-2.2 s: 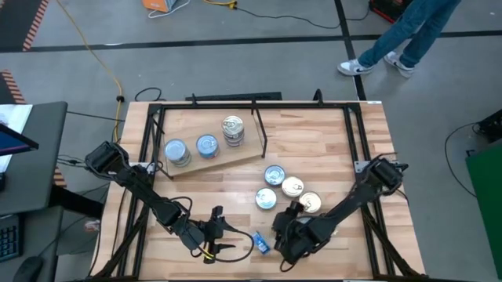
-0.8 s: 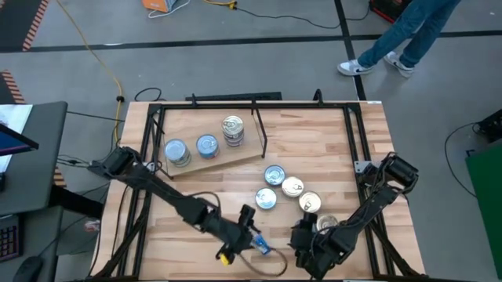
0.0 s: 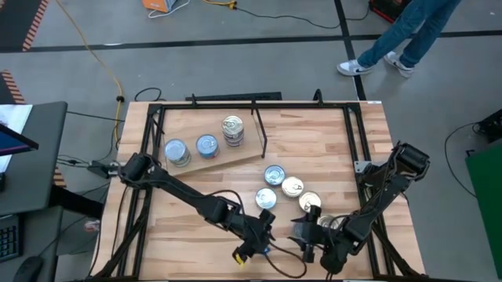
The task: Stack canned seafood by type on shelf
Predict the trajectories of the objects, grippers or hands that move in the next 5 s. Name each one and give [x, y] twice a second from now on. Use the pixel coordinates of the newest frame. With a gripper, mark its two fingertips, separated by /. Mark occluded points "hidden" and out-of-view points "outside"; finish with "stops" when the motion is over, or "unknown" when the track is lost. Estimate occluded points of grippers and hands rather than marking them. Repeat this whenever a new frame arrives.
blue seafood can: [261, 243] [262, 244] [262, 243] [245, 207] [227, 174] [218, 158] [208, 142] [208, 144] stops
robot's left gripper: [274, 241]/[266, 253] [271, 242]/[259, 256] [266, 237]/[256, 247] [254, 214]/[250, 221] [212, 146]/[211, 152] [207, 137]/[207, 142] [209, 140]/[208, 147] [210, 142]/[209, 155] [207, 144]/[206, 157] stops

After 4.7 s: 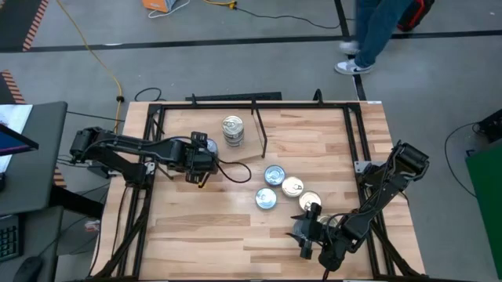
robot's left gripper: [205, 147]/[203, 161] [206, 146]/[204, 159] [210, 150]/[210, 163] [209, 146]/[207, 158] [225, 168]/[224, 182] [242, 196]/[242, 210] [248, 195]/[249, 208] [249, 195]/[251, 209] [250, 196]/[252, 209] [250, 196]/[252, 210] [255, 206]/[256, 220]
robot's right gripper: [287, 233]/[291, 217] [286, 232]/[290, 216] [286, 231]/[290, 216] [286, 232]/[290, 216] [282, 231]/[286, 215] [268, 223]/[272, 208] [268, 218]/[271, 204] [270, 217]/[274, 202] [268, 215]/[271, 200] [274, 217]/[278, 203] [273, 217]/[277, 203]

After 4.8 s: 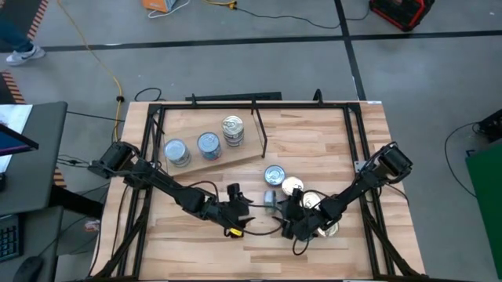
blue seafood can: [270, 201] [260, 205] [256, 207] [256, 207] [255, 207] [254, 207] [256, 207] [259, 208] [258, 209] [255, 210] [250, 208]
robot's right gripper: [273, 217]/[277, 203] [272, 215]/[276, 201] [267, 212]/[272, 198] [264, 210]/[269, 196] [266, 209]/[271, 196] [263, 211]/[268, 198] [266, 214]/[270, 200] [266, 213]/[270, 200] [265, 216]/[269, 202] stops

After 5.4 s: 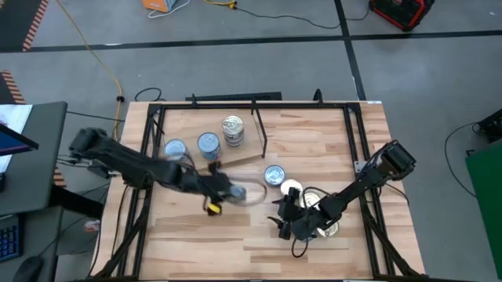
blue seafood can: [235, 193] [210, 142] stops
robot's left gripper: [236, 188]/[236, 196] [207, 137]/[210, 142] [207, 133]/[209, 137] [203, 133]/[206, 136] [208, 136]/[210, 140] [204, 126]/[208, 133] [209, 139]/[211, 152] [214, 181]/[213, 196] [226, 211]/[224, 225] [236, 209]/[235, 223] [235, 206]/[236, 220]
robot's right gripper: [268, 216]/[272, 202] [268, 217]/[272, 202] [268, 218]/[271, 203] [268, 218]/[271, 203] [268, 218]/[271, 203] [267, 218]/[271, 203] [269, 217]/[272, 203] [266, 215]/[270, 201] [270, 216]/[274, 201] [270, 196]/[275, 183] [271, 184]/[277, 172]

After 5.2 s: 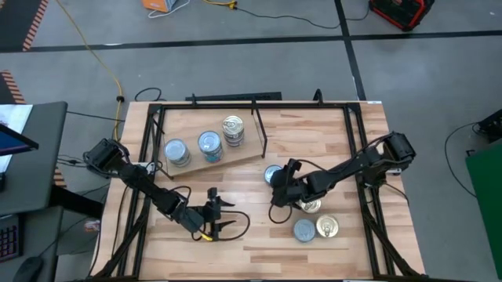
robot's right gripper: [270, 183]/[276, 171] [269, 186]/[274, 173] [267, 194]/[270, 180] [262, 197]/[265, 183] [264, 191]/[269, 178] [268, 188]/[273, 175] [275, 179]/[280, 167] [274, 182]/[279, 169] [272, 193]/[274, 179] [261, 216]/[259, 201] [267, 197]/[267, 183]

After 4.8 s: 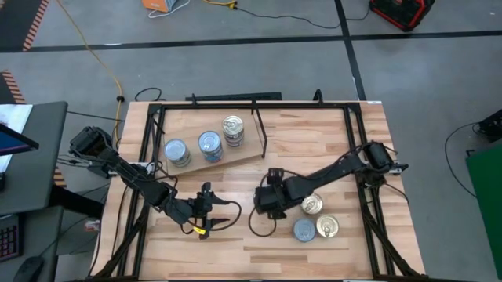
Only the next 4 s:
blue seafood can: hidden hidden [264, 199] [264, 198] [264, 197] [263, 196] [263, 195] [261, 194] [254, 204]
robot's left gripper: [230, 205]/[229, 219] [237, 210]/[237, 224] [239, 204]/[239, 218] [241, 199]/[242, 213] [241, 201]/[242, 215] stops
robot's right gripper: [269, 201]/[269, 186] [268, 195]/[269, 180] [271, 207]/[273, 192] [270, 202]/[273, 188] [271, 204]/[275, 190] [275, 205]/[279, 192] [264, 206]/[269, 192] [266, 207]/[271, 193] [256, 223]/[258, 208]

